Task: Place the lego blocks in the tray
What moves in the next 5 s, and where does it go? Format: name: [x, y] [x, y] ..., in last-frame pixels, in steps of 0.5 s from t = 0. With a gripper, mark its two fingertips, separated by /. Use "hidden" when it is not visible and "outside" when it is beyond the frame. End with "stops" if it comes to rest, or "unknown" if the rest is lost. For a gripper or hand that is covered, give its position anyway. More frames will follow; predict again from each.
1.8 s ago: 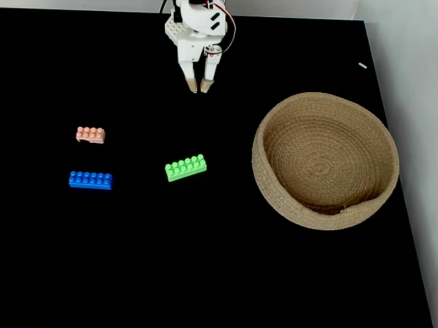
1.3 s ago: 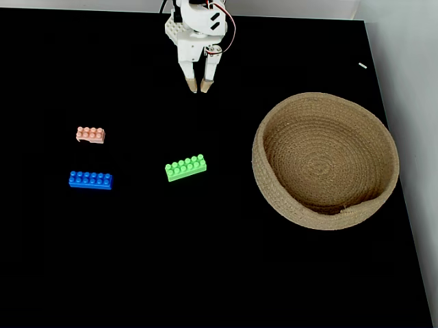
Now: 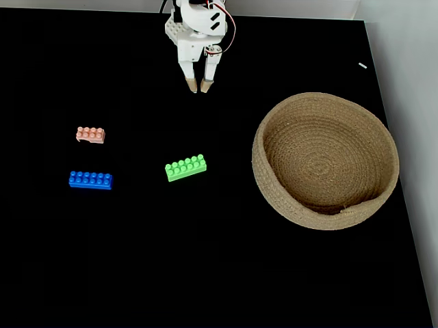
green lego block: [185, 168] [185, 168] [185, 168] [185, 168] [185, 168] [185, 168] [185, 168] [185, 168] [184, 166] [211, 150] [270, 138]
white robot gripper: [195, 92]/[203, 92] [195, 92]/[202, 92] [196, 92]/[202, 92] [195, 93]/[210, 95] [184, 105]/[211, 115] [174, 126]/[196, 145] [176, 138]/[197, 161] [178, 151]/[199, 176] [180, 157]/[194, 178] [207, 145]/[221, 159] [226, 120]/[248, 132]

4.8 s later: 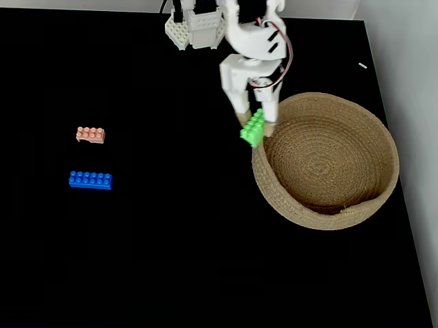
green lego block: [254, 128] [295, 153] [336, 178] [360, 193] stops
pink lego block: [90, 135] [90, 135] [90, 135] [90, 135] [90, 135] [90, 135] [90, 135] [96, 132] [110, 126] [172, 131] [265, 144]
white robot gripper: [246, 126]/[268, 135] [197, 111]/[218, 128] [147, 96]/[168, 120] [101, 95]/[118, 125] [77, 110]/[88, 141] [78, 118]/[86, 149] [82, 125]/[87, 152] [90, 127]/[96, 148] [105, 122]/[111, 140] [162, 121]/[184, 132] [247, 123]/[294, 125]

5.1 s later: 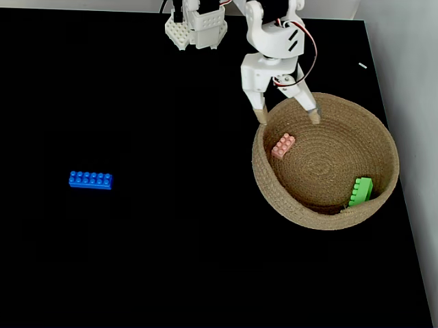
blue lego block: [90, 180] [90, 180] [90, 180] [90, 180] [90, 180] [90, 179] [95, 173] [155, 156] [268, 144] [303, 155] [314, 154]
white robot gripper: [264, 124]/[316, 123] [152, 134]/[179, 159] [96, 146]/[105, 180] [92, 155]/[99, 186] [88, 163]/[93, 192] [88, 170]/[91, 191] [93, 167]/[96, 184] [150, 151]/[160, 165] [252, 127]/[281, 132] [247, 109]/[285, 107] [187, 100]/[193, 99]

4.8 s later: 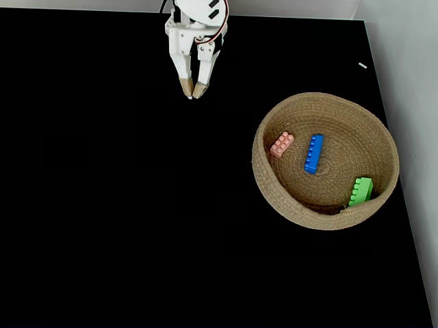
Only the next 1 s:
white robot gripper: [190, 98]/[196, 97] [183, 102]/[189, 102] [189, 92]/[194, 92]

